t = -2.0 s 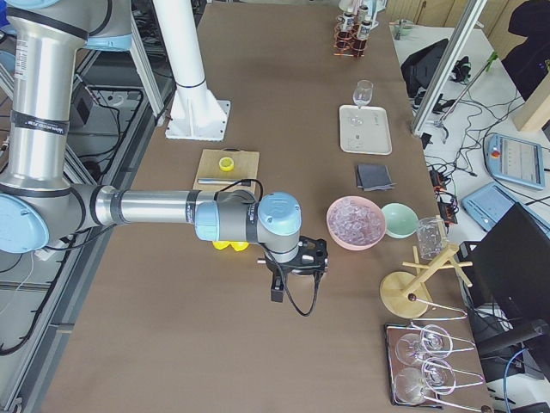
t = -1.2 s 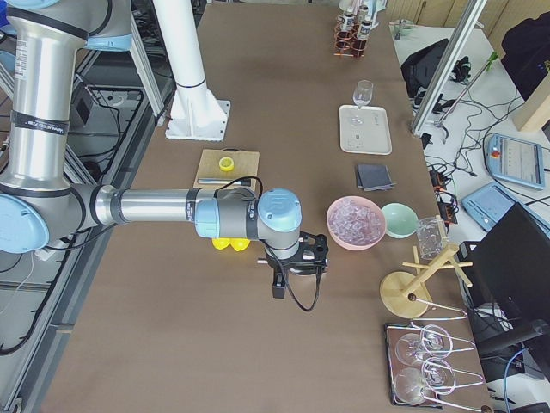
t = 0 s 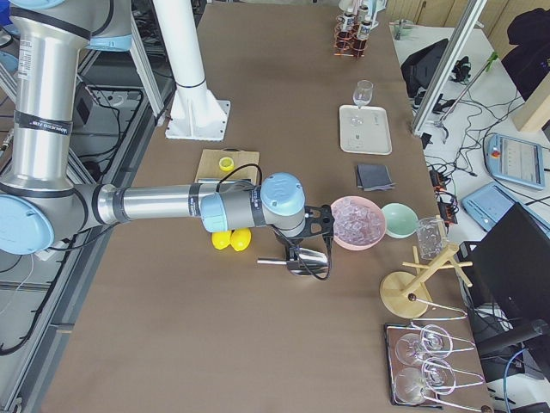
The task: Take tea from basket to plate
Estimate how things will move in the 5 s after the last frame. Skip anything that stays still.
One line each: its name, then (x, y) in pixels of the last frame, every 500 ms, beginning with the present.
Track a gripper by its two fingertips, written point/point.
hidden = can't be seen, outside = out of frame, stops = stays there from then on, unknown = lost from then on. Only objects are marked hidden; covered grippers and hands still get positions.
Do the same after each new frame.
copper wire basket: (350, 37) (350, 37) (350, 37) (350, 37) (350, 37) (350, 37) (350, 37) (350, 37) (348, 36) (334, 40) (315, 46)
tea bottle with white cap: (361, 38) (361, 38) (361, 38) (361, 38) (361, 38) (361, 38) (361, 38) (361, 38) (360, 37) (346, 41) (327, 48)
tea bottle with white cap: (345, 30) (345, 30) (345, 30) (345, 30) (345, 30) (345, 30) (345, 30) (345, 30) (343, 29) (329, 33) (309, 39)
tea bottle with white cap: (359, 25) (359, 25) (359, 25) (359, 25) (359, 25) (359, 25) (359, 25) (359, 25) (358, 23) (345, 26) (326, 32)
robot's left gripper: outside/(313, 7) outside outside outside outside outside outside outside outside outside outside
robot's right gripper: (293, 233)/(295, 263) (297, 203)/(306, 230) (306, 170)/(319, 192) (304, 142)/(320, 162) (311, 115)/(328, 132) (314, 108)/(335, 120) (311, 109)/(333, 119) (315, 101)/(334, 114) (307, 88)/(327, 99) (294, 83)/(315, 90) (290, 89)/(312, 96)

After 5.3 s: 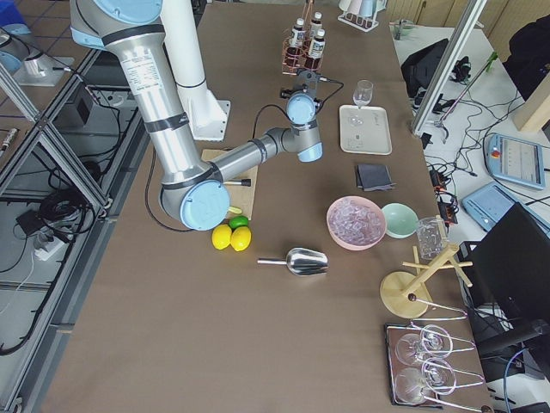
copper wire basket: (302, 51) (293, 63) (284, 76) (275, 88) (275, 96) (276, 103) (276, 110) stops
tea bottle with white cap: (315, 52) (305, 65) (296, 78) (288, 91) (288, 98) (288, 105) (288, 111) (288, 111) (288, 111) hidden hidden
tea bottle with white cap: (295, 44) (285, 57) (275, 70) (266, 82) (267, 89) (268, 96) (269, 102) stops
tea bottle with white cap: (314, 36) (305, 48) (297, 60) (289, 71) (288, 78) (287, 85) (286, 91) stops
robot's left gripper: (307, 7)/(311, 7) (284, 26)/(289, 27) (273, 36)/(278, 37) (271, 45)/(276, 46) (273, 62)/(278, 63) (271, 70)/(276, 71) (268, 73)/(273, 74) (271, 70)/(276, 71) stops
robot's right gripper: (289, 93)/(311, 99) (288, 97)/(311, 103) (290, 97)/(313, 103) (290, 98)/(313, 104) (290, 97)/(313, 103) (291, 98)/(314, 104) (288, 95)/(311, 100) (287, 92)/(310, 97) (286, 90)/(308, 95) (280, 88)/(302, 94) (275, 87)/(296, 92)

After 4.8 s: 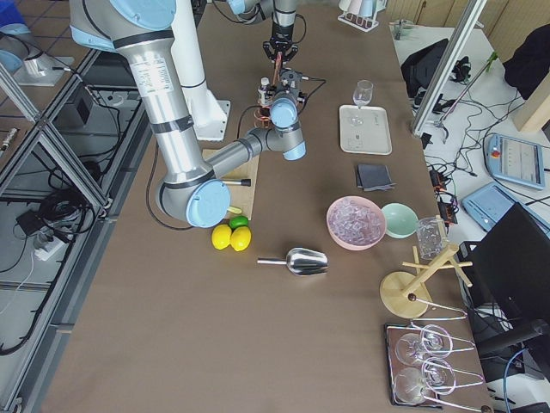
tea bottle with white cap: hidden hidden hidden (288, 111) (288, 111) (288, 111) (288, 111) (288, 104) (291, 95) (305, 91) (319, 88)
robot's right gripper: (276, 87)/(298, 92) (273, 87)/(294, 91) (268, 89)/(289, 92) (271, 92)/(290, 94) (275, 94)/(287, 95) (278, 94)/(287, 95) (280, 95)/(288, 95) (282, 90)/(290, 90) (280, 76)/(288, 76) (288, 65)/(296, 65) (308, 65)/(316, 65)

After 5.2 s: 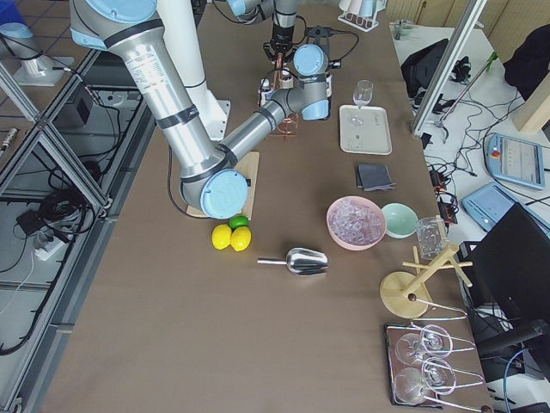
copper wire basket: (277, 111) (280, 98) (285, 82) (307, 55) (315, 32) (326, 19) (340, 19) (345, 24) (351, 28) (348, 36) (348, 37)
tea bottle with white cap: (325, 86) (345, 100) (363, 113) (368, 117) (365, 118) (361, 118) (359, 119) (359, 119) (359, 119) hidden hidden
tea bottle with white cap: (266, 102) (269, 88) (274, 72) (297, 45) (307, 23) (318, 12) (331, 14) (336, 18) (341, 21) (342, 29) (342, 29)
tea bottle with white cap: (286, 92) (291, 81) (297, 68) (318, 39) (327, 18) (338, 8) (350, 11) (354, 14) (358, 18) (356, 24) (356, 24)
robot's left gripper: (274, 72)/(279, 72) (274, 66)/(279, 67) (284, 36)/(289, 38) (307, 6)/(312, 8) outside outside outside outside outside outside outside
robot's right gripper: (319, 67)/(328, 67) (344, 79)/(352, 79) (361, 89)/(369, 91) (371, 93)/(379, 95) (366, 96)/(373, 98) (362, 97)/(369, 99) (361, 96)/(368, 99) (354, 91)/(371, 97) (351, 84)/(371, 90) (345, 90)/(367, 100) (331, 117)/(350, 134)

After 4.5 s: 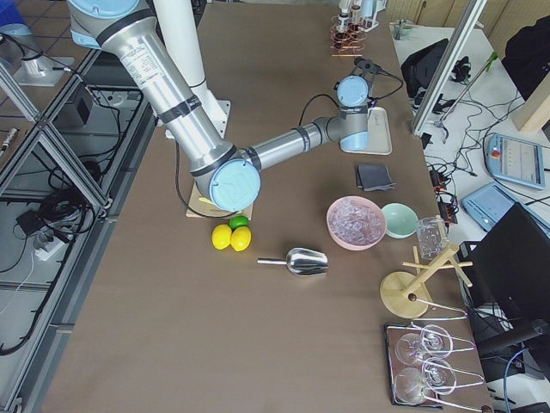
robot's left gripper: outside outside outside outside outside outside outside outside/(295, 3) outside/(292, 3) outside outside
robot's right gripper: (344, 92)/(366, 102) (330, 120)/(349, 138) (318, 164)/(333, 184) (308, 198)/(321, 222) (309, 226)/(312, 253) (319, 229)/(322, 256) (328, 250)/(332, 279) (311, 278)/(310, 308) (311, 281)/(311, 311) (314, 280)/(313, 311) (321, 280)/(319, 310)

